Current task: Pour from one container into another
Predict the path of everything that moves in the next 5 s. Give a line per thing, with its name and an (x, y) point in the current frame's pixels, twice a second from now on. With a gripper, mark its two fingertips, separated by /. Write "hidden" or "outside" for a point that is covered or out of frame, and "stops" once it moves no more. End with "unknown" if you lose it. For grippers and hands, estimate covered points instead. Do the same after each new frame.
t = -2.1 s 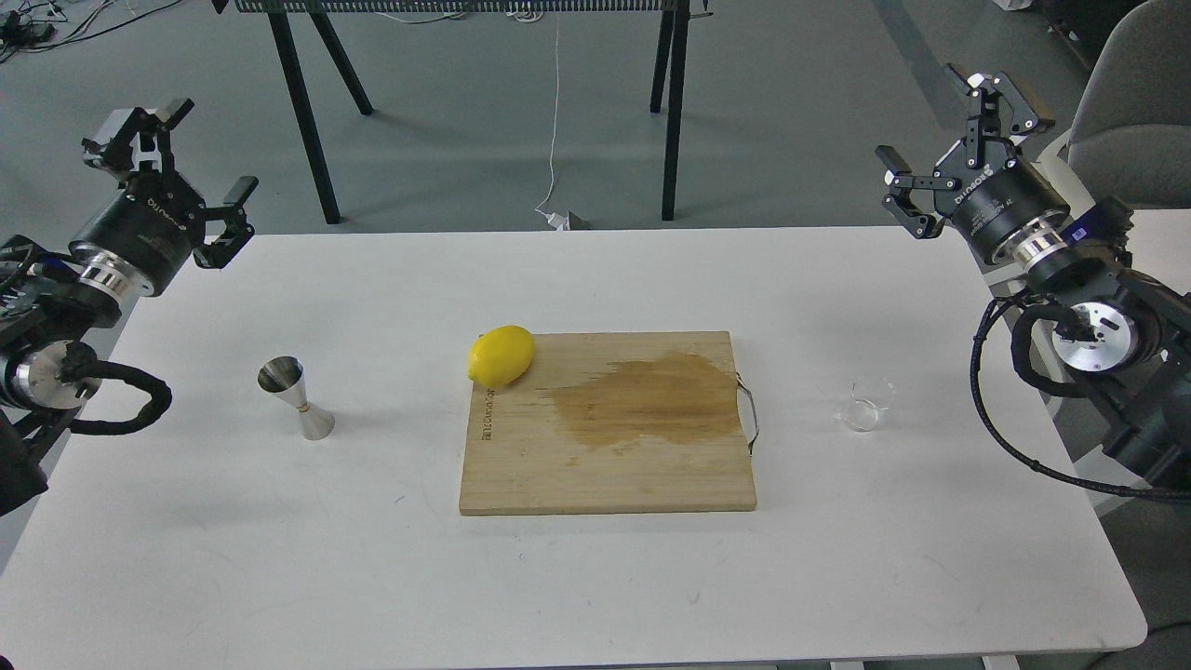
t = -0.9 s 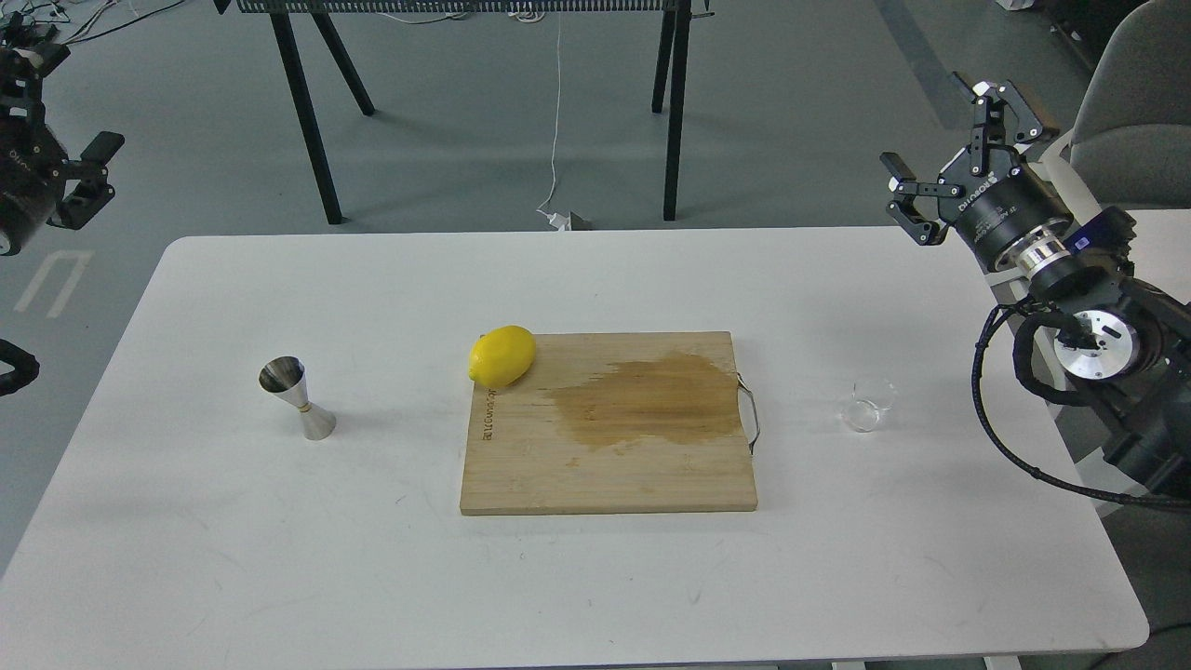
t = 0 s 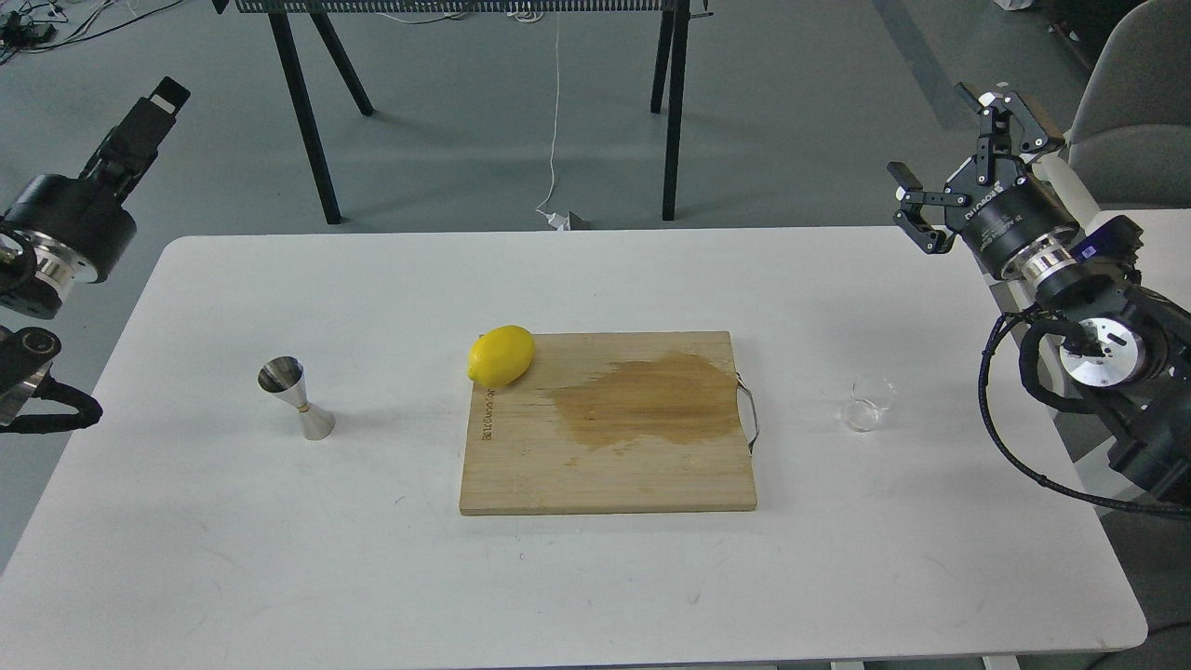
robot's left gripper: (176, 104)/(144, 139) (217, 193)/(171, 216) (267, 275)/(215, 287) (281, 327)/(219, 324) (300, 338)/(239, 333) (321, 352)/(262, 348) (322, 361)/(264, 358) (323, 371)/(264, 369) (325, 376)/(267, 375) (336, 384)/(278, 384) (331, 391)/(272, 393)
robot's right gripper: (963, 90)/(898, 162) (974, 92)/(907, 163) (987, 64)/(916, 137) (993, 71)/(922, 144) (1007, 79)/(937, 150) (1007, 80)/(937, 151) (1012, 79)/(942, 150) (1013, 84)/(943, 155) (1012, 88)/(943, 158) stops

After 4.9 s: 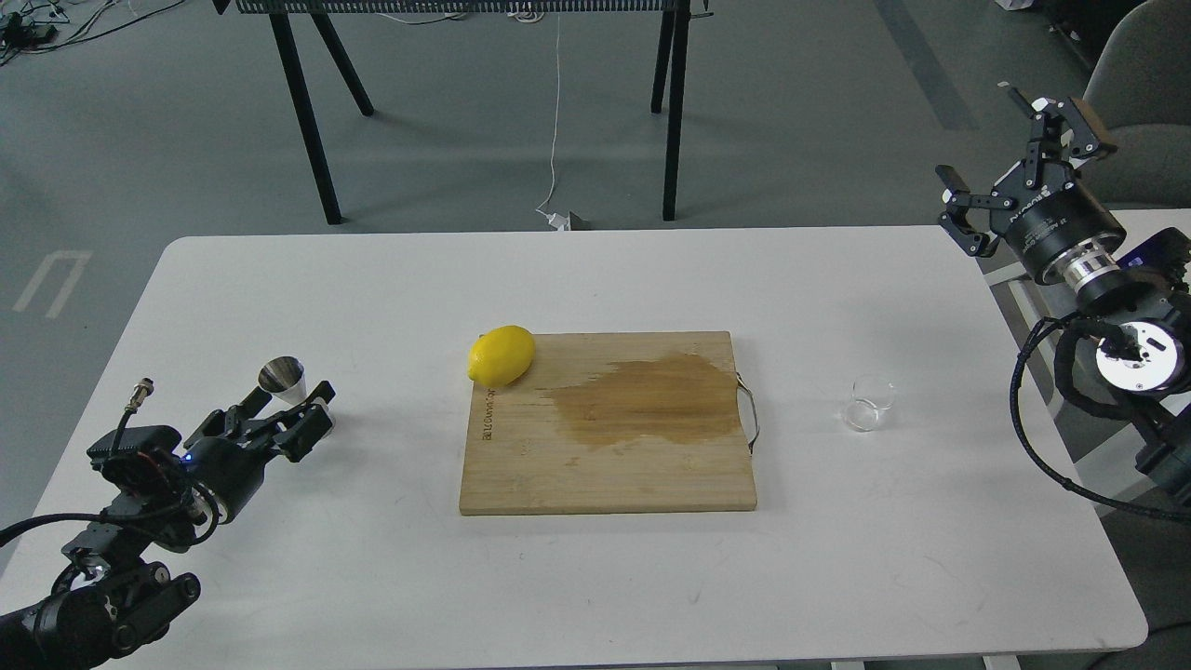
steel jigger: (296, 398) (296, 398) (296, 398) (296, 398) (294, 395) (287, 391) (288, 387) (290, 373) (310, 267) (439, 252) (580, 279)
robot's left gripper: (330, 390)/(271, 391) (340, 390)/(282, 392) (337, 391)/(282, 393) (325, 395)/(284, 397) (322, 393)/(289, 394) (310, 391)/(297, 392) (311, 384)/(301, 384) (314, 369)/(305, 369) (339, 256)/(329, 256) (470, 221)/(460, 218) (621, 271)/(612, 265)
robot's right gripper: (1017, 93)/(947, 163) (1018, 96)/(948, 166) (1018, 101)/(949, 170) (1018, 104)/(949, 173) (1018, 105)/(949, 173) (1019, 105)/(950, 173) (1018, 108)/(950, 176) (1023, 104)/(952, 172) (1048, 58)/(968, 128) (1035, 58)/(959, 129) (1049, 78)/(974, 148)

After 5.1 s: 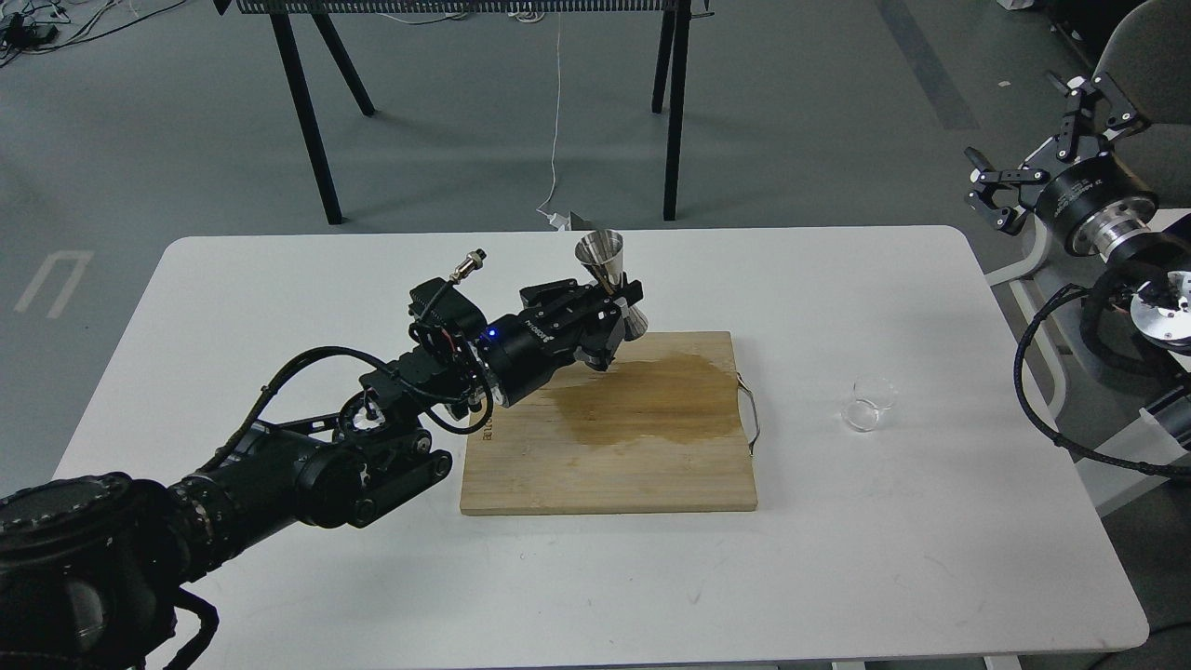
steel jigger: (612, 285) (595, 309) (566, 333) (576, 341) (591, 344) (603, 348) (601, 381) (593, 379) (597, 384) (600, 391) (605, 395)
robot's left gripper: (635, 287)/(625, 281) (648, 327)/(639, 320) (587, 335)/(578, 329) (588, 345)/(578, 339) (622, 349)/(612, 343) (625, 354)/(616, 348) (622, 388)/(613, 382) (613, 384)/(601, 376) (619, 390)/(603, 379) (625, 398)/(600, 381) (635, 419)/(596, 392)

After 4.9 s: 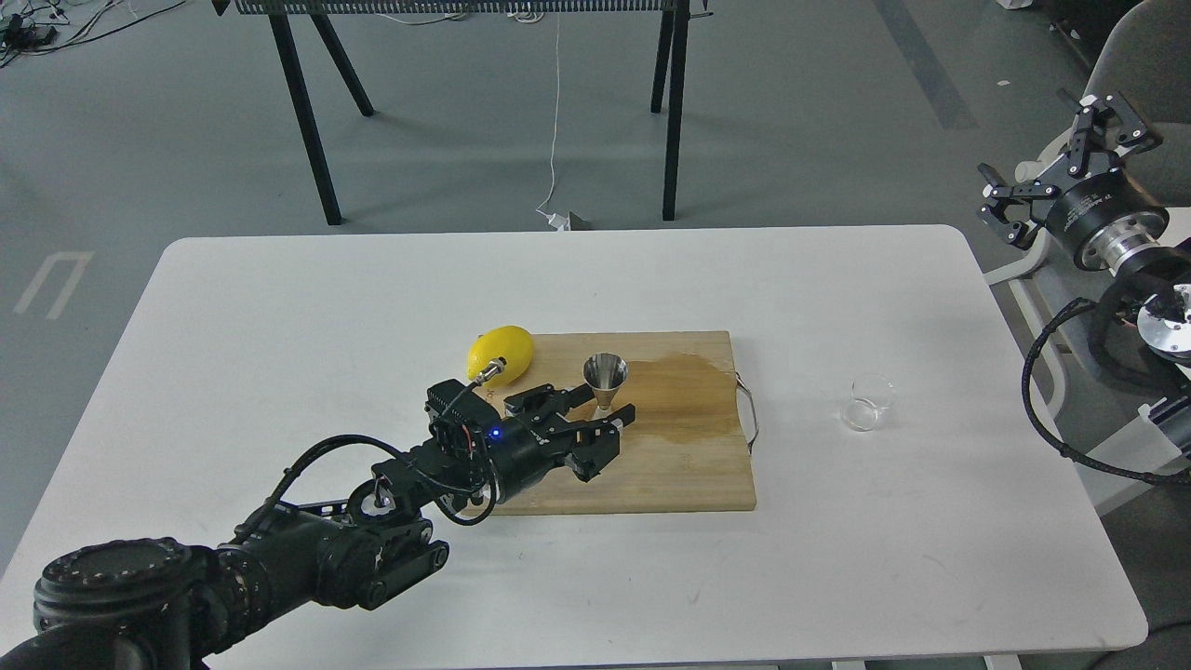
robot's left gripper: (634, 418)/(596, 392) (648, 424)/(609, 395) (636, 417)/(597, 390) (634, 430)/(594, 404) (633, 430)/(593, 404) (607, 432)/(568, 407) (580, 415)/(541, 392) (536, 380)/(497, 358) (410, 175)/(373, 181) (312, 7)/(331, 65) outside/(294, 38)
robot's right gripper: (1065, 94)/(990, 162) (1067, 94)/(992, 162) (1066, 93)/(991, 161) (1067, 93)/(991, 160) (1068, 91)/(992, 158) (1071, 90)/(994, 157) (1072, 96)/(995, 163) (1072, 97)/(995, 164) (1079, 79)/(1000, 147) (1105, 3)/(1016, 82) outside/(1115, 155)

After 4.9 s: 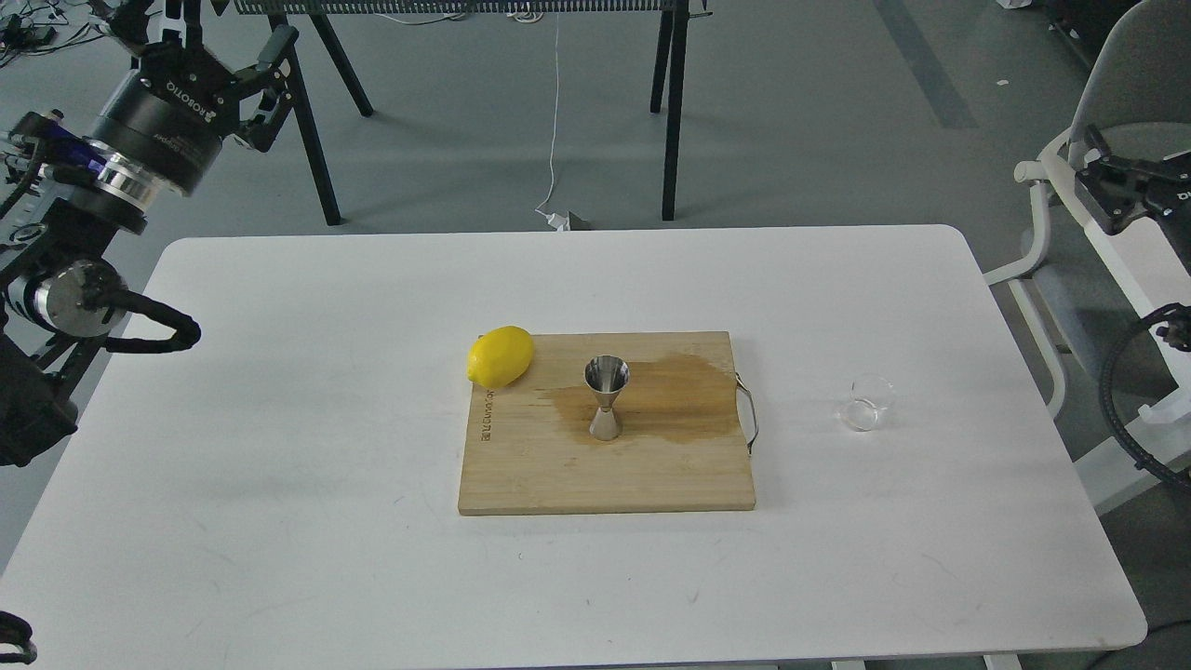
robot's left gripper: outside/(291, 33) outside/(329, 60) (292, 29)/(349, 92) (296, 45)/(352, 107) (292, 48)/(348, 110) (290, 56)/(344, 117) (289, 62)/(343, 124) (281, 70)/(335, 131) stops
robot's right gripper: outside/(1109, 141) outside/(1103, 251) (1058, 397)/(980, 409) (997, 398)/(923, 413) (946, 405)/(876, 421) (926, 418)/(858, 434) (919, 404)/(852, 420) (900, 393)/(834, 409) (899, 392)/(836, 407) (893, 393)/(839, 408) (888, 398)/(835, 414)

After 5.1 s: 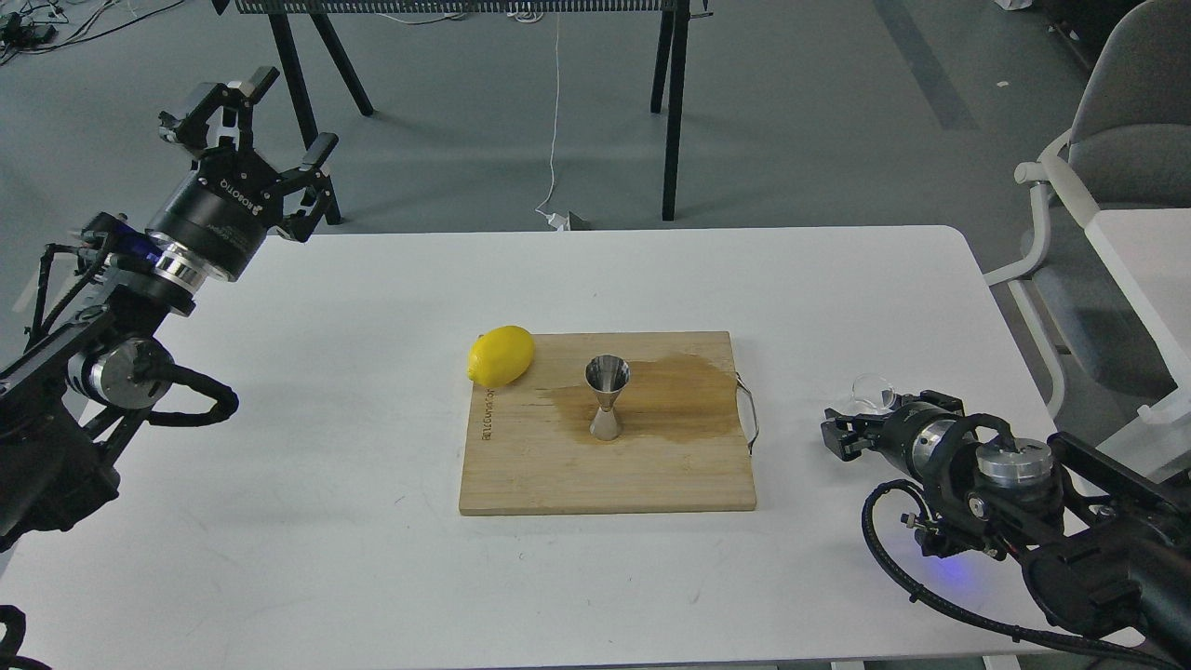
small clear glass cup: (867, 402) (867, 400) (863, 400) (858, 400) (855, 398) (843, 386) (812, 354) (750, 296) (670, 277) (635, 287) (627, 305)
robot's left gripper: (275, 75)/(329, 136) (272, 81)/(325, 141) (272, 87)/(325, 146) (268, 93)/(321, 152) (266, 95)/(319, 154) (266, 95)/(318, 154) (266, 97)/(319, 156) (266, 105)/(319, 162) stops
robot's right gripper: (888, 398)/(835, 413) (883, 396)/(837, 410) (880, 397)/(838, 409) (874, 396)/(838, 406) (872, 396)/(837, 407) (854, 383)/(821, 394) (830, 343)/(798, 361) (776, 268)/(745, 295) (673, 257)/(648, 291) (638, 264)/(619, 302) (635, 275)/(620, 315)

